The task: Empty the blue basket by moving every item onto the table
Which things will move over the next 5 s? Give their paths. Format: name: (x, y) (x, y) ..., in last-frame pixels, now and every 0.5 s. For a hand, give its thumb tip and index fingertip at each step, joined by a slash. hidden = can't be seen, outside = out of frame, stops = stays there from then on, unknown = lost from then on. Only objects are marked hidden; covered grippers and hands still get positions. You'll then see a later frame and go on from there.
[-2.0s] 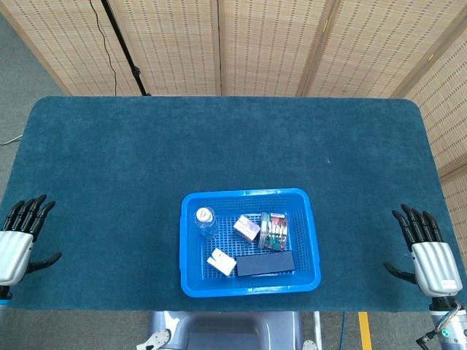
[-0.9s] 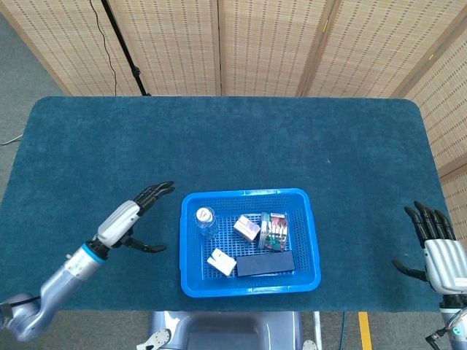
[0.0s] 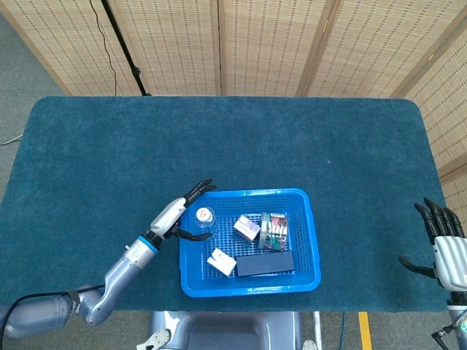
clear water bottle: (207, 222) (203, 214) (196, 198) (155, 149) (150, 158) (122, 160) (122, 160) (122, 160) (122, 160) (122, 160) hidden
white carton: (222, 262) (222, 262) (222, 262) (222, 262) (222, 262) (222, 262) (222, 262) (222, 262) (222, 262) (223, 247) (172, 195)
left hand: (212, 234)/(217, 187) (207, 217)/(212, 199) (198, 203)/(203, 183) (156, 152)/(158, 131) (155, 148)/(144, 123) (163, 174)/(158, 115) (182, 257)/(220, 218) (197, 280)/(239, 246) (210, 273)/(244, 249) (215, 255)/(236, 237) (168, 203)/(178, 184)
right hand: (398, 257)/(414, 203) (400, 256)/(417, 203) (400, 256)/(417, 203) (394, 259)/(408, 205) (387, 260)/(397, 207) (385, 260)/(396, 207) (390, 259)/(404, 205) (393, 257)/(406, 204) (394, 257)/(408, 204) (394, 258)/(407, 204) (391, 260)/(404, 206)

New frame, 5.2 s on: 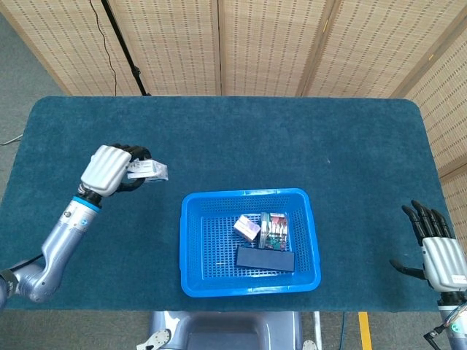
white carton: (147, 171) (123, 179) (101, 181) stops
purple and white carton: (247, 228) (247, 228) (247, 228) (247, 228) (246, 229) (242, 228) (224, 207) (166, 169) (141, 175) (134, 176) (134, 176)
left hand: (144, 179)/(150, 158) (136, 192)/(141, 140) (190, 246)/(220, 203) (219, 250)/(250, 209) (238, 248)/(265, 210) (236, 238)/(250, 218) (221, 218)/(230, 198) (165, 183)/(168, 153) (121, 201)/(121, 145) (58, 231)/(43, 173) (41, 252)/(22, 194)
right hand: (390, 260)/(402, 206) (388, 261)/(401, 206) (392, 260)/(406, 205) (396, 258)/(410, 204) (398, 257)/(413, 203) (397, 257)/(413, 203) (395, 259)/(410, 204) (389, 262)/(402, 206) (377, 262)/(384, 207) (340, 259)/(337, 202) (293, 261)/(280, 207)

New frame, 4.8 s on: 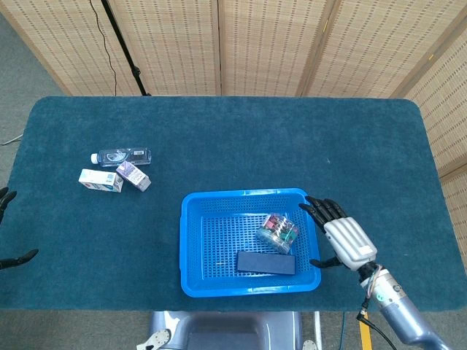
clear jar of binder clips: (278, 233) (278, 233) (278, 233) (277, 232) (263, 211) (266, 165) (262, 164) (257, 176) stops
left hand: (38, 250)/(17, 192) (47, 255)/(30, 197) (48, 254)/(32, 195) (49, 253)/(33, 194) (51, 252)/(35, 194) (52, 251)/(36, 193) (45, 250)/(30, 192) (48, 251)/(33, 193) (51, 251)/(37, 193) (53, 252)/(41, 194) (55, 252)/(44, 195)
right hand: (309, 261)/(299, 205) (269, 262)/(251, 210) (270, 253)/(255, 204) (270, 247)/(261, 213) (257, 227)/(247, 200) (260, 180)/(252, 153) (253, 181)/(243, 140) (248, 221)/(230, 169) (251, 264)/(226, 214) (251, 278)/(225, 231) (251, 278)/(226, 233)

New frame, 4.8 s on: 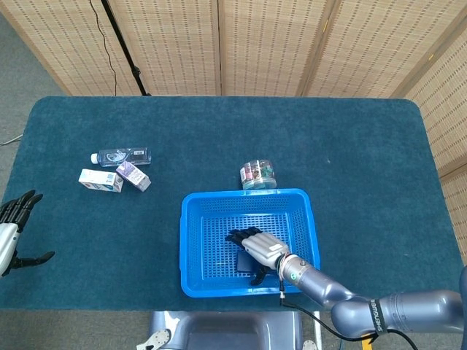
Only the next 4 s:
long dark blue box: (266, 263) (266, 259) (266, 254) (267, 249) (268, 244) (267, 230) (298, 185) (335, 169) (337, 181)
left hand: (55, 252)/(43, 195) (56, 253)/(44, 195) (56, 253)/(46, 196) (58, 254)/(47, 197) (58, 254)/(48, 197) (59, 255)/(50, 198) stops
right hand: (251, 284)/(225, 238) (250, 270)/(227, 224) (250, 260)/(229, 214) (256, 261)/(237, 217) (260, 254)/(248, 217) (259, 241)/(246, 203) (287, 197)/(279, 155) (327, 177)/(322, 141) (328, 187)/(318, 143)

